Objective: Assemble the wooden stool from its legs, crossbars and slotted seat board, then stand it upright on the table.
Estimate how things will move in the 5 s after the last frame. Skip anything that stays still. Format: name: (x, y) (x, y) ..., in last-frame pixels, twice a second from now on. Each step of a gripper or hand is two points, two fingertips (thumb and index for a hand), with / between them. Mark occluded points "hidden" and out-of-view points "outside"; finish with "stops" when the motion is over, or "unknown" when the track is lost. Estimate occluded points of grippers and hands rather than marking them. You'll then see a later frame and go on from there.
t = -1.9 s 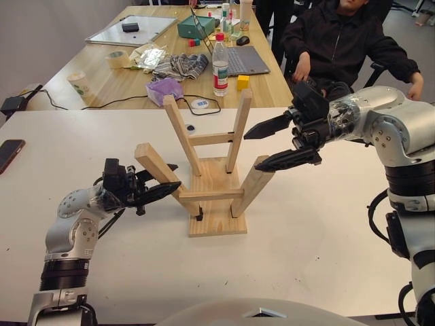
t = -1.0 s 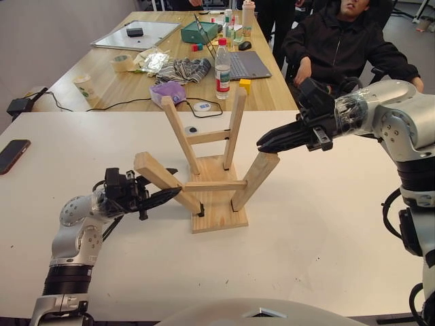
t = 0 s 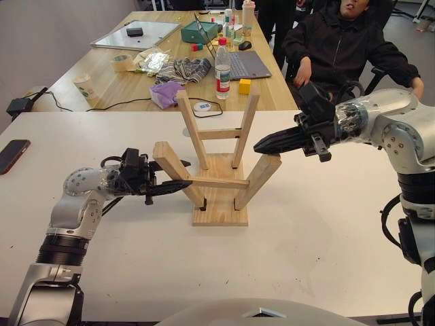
wooden stool: (219, 168) (226, 166) (229, 166) (230, 165) (224, 164) (223, 161) (224, 162) (227, 169) (230, 175) (228, 181) (227, 190)
left gripper: (192, 182)/(190, 164) (199, 181)/(200, 163) (204, 180)/(206, 163) (205, 186)/(205, 169) (203, 212)/(199, 193) (151, 188)/(140, 187) (177, 174)/(171, 172) (176, 192)/(173, 190) (171, 212)/(168, 210) (197, 206)/(195, 203) (181, 203)/(179, 200)
right gripper: (254, 150)/(254, 147) (248, 155)/(247, 152) (245, 156)/(244, 153) (246, 152)/(246, 150) (241, 133)/(240, 130) (297, 132)/(299, 128) (271, 155)/(274, 152) (261, 132)/(263, 129) (279, 105)/(281, 102) (283, 146)/(284, 143) (266, 177)/(267, 174)
hand on the right: (411, 94)/(415, 104) (412, 101)/(412, 112) (412, 106)/(409, 117) (412, 106)/(409, 117) (404, 103)/(401, 113) (406, 100)/(403, 110) stops

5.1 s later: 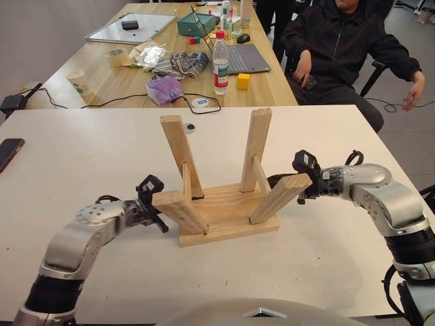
wooden stool: (227, 192) (228, 191) (220, 189) (217, 188) (217, 188) (215, 185) (211, 176) (214, 161) (215, 161) (220, 159) (220, 159)
left gripper: (176, 204)/(174, 200) (185, 186)/(181, 179) (190, 184)/(187, 178) (193, 180)/(191, 175) (196, 175)/(193, 169) (198, 176)/(195, 172) (198, 170)/(196, 168) (199, 168)/(197, 166) (193, 167)/(189, 165) (168, 160)/(157, 157) (176, 189)/(168, 174)
right gripper: (267, 181)/(268, 177) (264, 173)/(262, 162) (254, 176)/(256, 170) (251, 177)/(254, 172) (253, 177)/(255, 172) (248, 175)/(251, 170) (248, 171)/(249, 166) (243, 169)/(245, 166) (243, 167)/(245, 164) (257, 164)/(259, 158) (267, 188)/(269, 172)
hand on the left: (308, 76)/(302, 86) (308, 76)/(302, 86) (303, 72)/(295, 79) (305, 50)/(299, 54) (311, 17)/(309, 15) (321, 34)/(326, 27) (326, 43)/(334, 35) (327, 47)/(334, 42) (326, 53)/(331, 52) (322, 48)/(326, 48) (301, 43)/(297, 46)
hand on the right: (405, 99)/(403, 110) (405, 99)/(403, 110) (405, 99)/(403, 109) (397, 85)/(396, 95) (385, 62)/(384, 72) (355, 45)/(353, 45) (344, 39)/(342, 34) (345, 44)/(341, 39) (338, 53)/(332, 49) (341, 51)/(335, 46) (352, 62)/(345, 65)

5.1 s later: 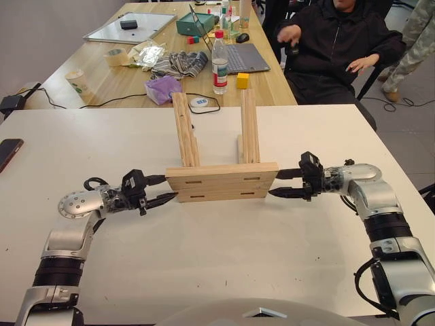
wooden stool: (220, 159) (222, 163) (224, 151) (219, 121) (208, 109) (193, 112) stops
left gripper: (178, 194)/(170, 177) (184, 193)/(176, 180) (175, 159)/(169, 157) (168, 104)/(162, 112) (158, 80)/(152, 96) (135, 79)/(133, 103) (106, 137)/(88, 145) (145, 156)/(138, 157) (157, 154)/(154, 155) (166, 150)/(163, 151) (152, 130)/(150, 131)
right gripper: (268, 192)/(271, 175) (268, 189)/(273, 176) (280, 160)/(283, 161) (279, 107)/(282, 119) (270, 84)/(271, 101) (275, 84)/(270, 107) (287, 104)/(311, 107) (279, 126)/(296, 125) (296, 119)/(299, 118) (295, 117)/(298, 116) (300, 109)/(303, 109)
hand on the left: (296, 41)/(291, 46) (298, 65)/(294, 73) (299, 74)/(296, 83) (299, 72)/(295, 82) (298, 73)/(294, 83) (296, 73)/(292, 84) (300, 74)/(296, 84) (299, 77)/(296, 87) (247, 38)/(238, 31) (246, 42)/(238, 40) (246, 42)/(238, 40)
hand on the right: (355, 65)/(347, 69) (355, 78)/(353, 87) (355, 81)/(355, 93) (355, 79)/(354, 90) (353, 80)/(351, 90) (351, 80)/(349, 90) (355, 80)/(354, 91) (353, 82)/(351, 92) (302, 83)/(297, 87) (297, 85)/(290, 90) (295, 84)/(289, 89)

